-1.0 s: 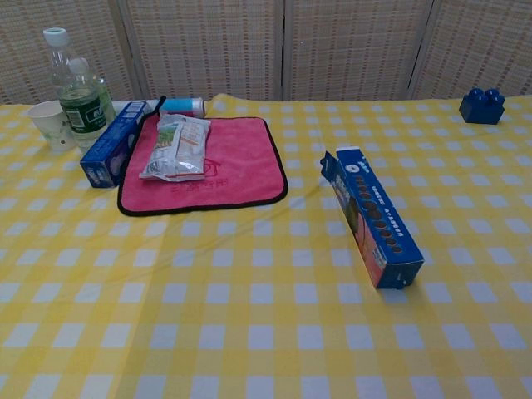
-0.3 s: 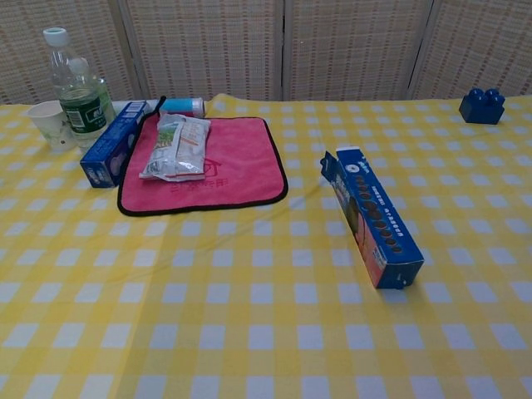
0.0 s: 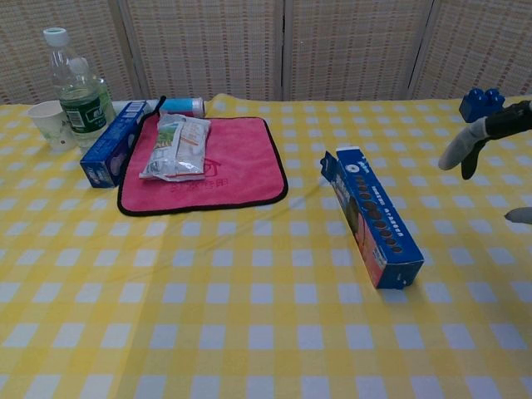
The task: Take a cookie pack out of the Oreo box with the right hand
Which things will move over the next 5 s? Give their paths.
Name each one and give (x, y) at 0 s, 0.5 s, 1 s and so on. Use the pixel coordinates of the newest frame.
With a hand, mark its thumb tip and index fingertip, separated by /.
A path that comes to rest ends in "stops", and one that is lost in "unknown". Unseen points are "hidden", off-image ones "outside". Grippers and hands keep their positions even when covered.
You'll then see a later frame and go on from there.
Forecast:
blue and pink Oreo box: (374, 216) (374, 216) (374, 216) (407, 197) (415, 181) (416, 178) (416, 178) (416, 178) (426, 161) (467, 129) (486, 135)
right robot hand: (506, 216)/(442, 166) (400, 264)/(335, 221) (396, 291)/(330, 251) (501, 254)/(432, 219) (519, 204)/(465, 158) (530, 179)/(496, 123) (480, 195)/(445, 140) (465, 205)/(448, 165) (480, 183)/(463, 145) (530, 125)/(515, 88) (530, 112)/(530, 85)

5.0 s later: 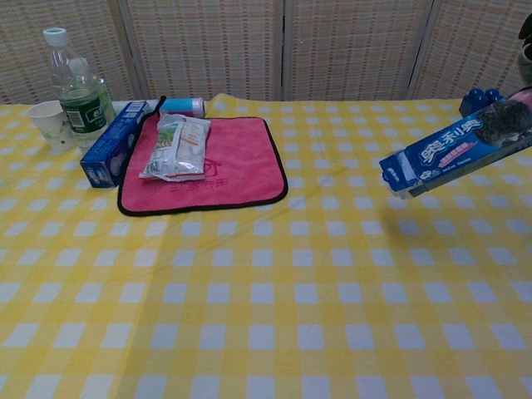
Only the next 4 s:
blue and pink Oreo box: (486, 135) (492, 128) (500, 121) (426, 94) (372, 96) (338, 128) (379, 136) (438, 188) (438, 188)
small blue cookie pack: hidden (407, 211) (418, 215) stops
right robot hand: (530, 112)/(530, 85) (530, 96)/(530, 67) (530, 76)/(530, 43) (484, 59)/(461, 22) (393, 49)/(373, 14) (367, 72)/(343, 42) (433, 81)/(405, 34) (521, 79)/(507, 10) outside

